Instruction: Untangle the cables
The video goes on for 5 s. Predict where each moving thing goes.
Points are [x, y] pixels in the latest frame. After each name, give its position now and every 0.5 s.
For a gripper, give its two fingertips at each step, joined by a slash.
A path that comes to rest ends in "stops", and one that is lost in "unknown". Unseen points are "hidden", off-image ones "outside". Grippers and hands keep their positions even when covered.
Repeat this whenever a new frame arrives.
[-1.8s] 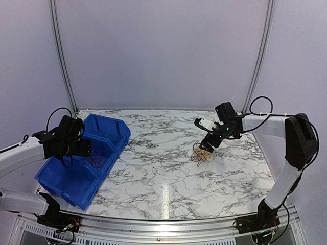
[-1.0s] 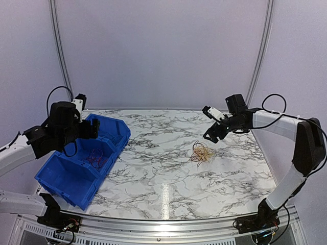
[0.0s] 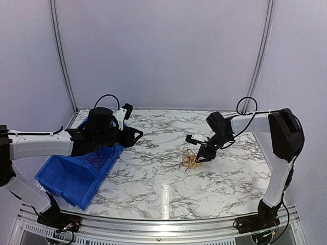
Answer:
red cable: [188, 160] [181, 166] [181, 166] [181, 166] [182, 166] [168, 156] [137, 127] [124, 115] [145, 135] [166, 154] [170, 159]
yellow cable: [191, 161] [185, 167] [185, 167] [185, 167] [185, 168] [181, 168] [174, 165] [171, 163] [175, 162] [179, 161] [180, 161]
yellow cable: [191, 161] [185, 167] [185, 167] [185, 167] [186, 168] [182, 168] [176, 165] [173, 163] [177, 162] [182, 161] [182, 161]
robot's left gripper: [135, 132]/[143, 134] [147, 146]/[156, 150] [166, 155]/[175, 158] [169, 160]/[175, 162] [177, 156]/[177, 156] [167, 150]/[167, 150] [130, 111]/[130, 111] [90, 86]/[90, 86] [133, 133]/[133, 133] [156, 141]/[156, 141] [162, 142]/[163, 142]
robot's right gripper: [196, 162]/[198, 157] [197, 157]/[198, 151] [195, 155]/[197, 148] [191, 163]/[192, 157] [191, 165]/[192, 163] [192, 166]/[192, 166] [192, 164]/[192, 164] [192, 162]/[192, 162] [194, 150]/[197, 142] [176, 139]/[176, 130] [164, 144]/[164, 143]

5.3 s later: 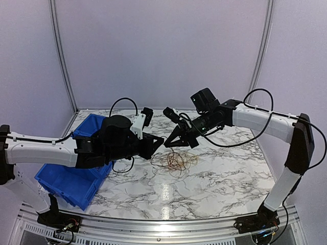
red cable: [171, 159] [168, 152] [181, 138] [196, 131] [197, 134] [186, 141] [184, 141] [186, 137] [197, 122] [211, 117] [211, 122]
yellow cable: [180, 161] [180, 162] [182, 162] [183, 167] [184, 171] [184, 170] [184, 170] [184, 170] [184, 170] [187, 171] [189, 173]
yellow cable: [182, 161] [182, 161] [183, 161] [184, 167] [185, 170] [186, 169] [186, 169] [186, 169] [186, 169] [188, 170] [190, 171]
robot's left gripper: [161, 140]/[163, 141] [168, 140]/[170, 140] [181, 133]/[181, 133] [168, 156]/[169, 156] [158, 149]/[168, 151] [142, 132]/[163, 136] [150, 142]/[167, 152] [161, 136]/[176, 138] [164, 148]/[176, 149] [160, 148]/[172, 149] [151, 145]/[166, 151]
robot's right gripper: [165, 146]/[165, 145] [170, 140]/[170, 140] [182, 114]/[182, 114] [218, 71]/[218, 71] [204, 88]/[204, 88] [198, 95]/[198, 95] [194, 96]/[194, 96] [195, 96]/[195, 96] [217, 60]/[217, 60] [238, 46]/[238, 45] [215, 79]/[215, 78]

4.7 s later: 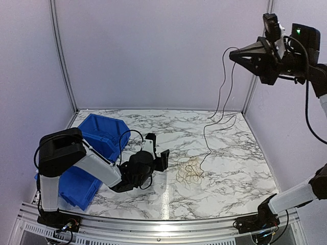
red cable: [217, 117] [208, 125] [201, 134] [192, 144] [177, 153] [152, 145] [104, 111] [69, 112] [69, 138] [78, 136] [78, 131]
robot's left gripper: [155, 150]/[168, 151] [159, 144]/[173, 155] [185, 134]/[198, 144] [193, 138]/[194, 139] [171, 139]/[171, 139] [146, 138]/[147, 138] [93, 96]/[93, 96] [52, 99]/[52, 99] [57, 120]/[58, 120] [66, 122]/[66, 122] [66, 113]/[66, 113]
robot's right gripper: [231, 55]/[231, 55] [213, 80]/[213, 80] [209, 87]/[209, 87] [206, 96]/[206, 95] [192, 137]/[194, 127] [179, 172]/[181, 164] stops

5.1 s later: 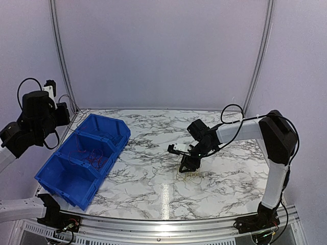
red cable: [78, 131] [82, 134] [85, 151] [85, 153] [86, 155] stops
yellow cable: [189, 175] [189, 175] [189, 175] [189, 175] [189, 174] [189, 173] [189, 173] [189, 173] [187, 170] [174, 157] [148, 131]
yellow cable: [191, 174] [191, 174] [191, 174] [191, 173] [191, 171] [191, 170] [191, 170] [191, 170] [191, 169] [190, 165] [192, 159]
robot's left gripper: [64, 107]/[65, 107] [68, 111]/[68, 111] [68, 136]/[68, 136] [63, 138]/[76, 137] [82, 118]/[95, 117] [156, 155]/[162, 157] [171, 170]/[178, 172] [175, 174]/[179, 175] [179, 175]/[179, 175] [158, 147]/[158, 147] [107, 97]/[108, 97]
robot's right gripper: [181, 171]/[183, 163] [181, 171]/[183, 163] [181, 171]/[183, 163] [181, 171]/[183, 163] [191, 140]/[194, 132] [199, 162]/[202, 154] [197, 166]/[199, 158] [195, 168]/[198, 161] [194, 172]/[196, 166] [197, 166]/[198, 164] [197, 164]/[198, 163]

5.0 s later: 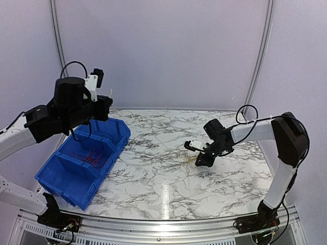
yellow cable: [150, 133] [127, 112] [111, 106] [91, 104] [75, 109] [76, 128] [74, 140] [66, 150] [64, 163] [65, 175] [66, 180]
robot's left gripper: [111, 101]/[112, 101] [77, 76]/[77, 76] [40, 35]/[40, 35] [44, 51]/[44, 51] [53, 75]/[53, 75] [59, 97]/[59, 97] [56, 114]/[56, 114] [40, 113]/[40, 112] [41, 139]/[41, 139] [50, 156]/[51, 156] [53, 166]/[63, 166]
robot's right gripper: [197, 164]/[198, 163] [197, 164]/[198, 162] [197, 163]/[198, 162] [197, 163]/[198, 161] [197, 163]/[200, 158] [197, 163]/[200, 158] [197, 163]/[200, 158] [199, 161]/[202, 156] stops

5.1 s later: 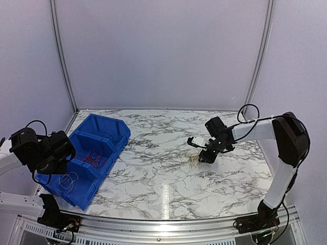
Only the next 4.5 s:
yellow cable: [194, 160] [195, 159] [196, 159] [196, 159] [195, 158] [192, 156] [191, 159] [186, 157] [183, 147] [189, 141]
robot's left gripper: [53, 166]/[63, 166] [69, 149]/[80, 150] [130, 144]/[140, 147] [158, 161]/[168, 165] [167, 159]/[177, 162] [180, 149]/[190, 151] [182, 158]/[191, 160] [166, 156]/[176, 157] [145, 156]/[155, 156] [153, 144]/[165, 146]
robot's right gripper: [200, 161]/[203, 156] [205, 156]/[208, 150] [211, 147]/[215, 142] [206, 161]/[209, 156] [205, 159]/[205, 159] [200, 153]/[200, 153] [198, 149]/[198, 148] [199, 149]/[199, 149] [202, 139]/[202, 139] [204, 137]/[204, 137]

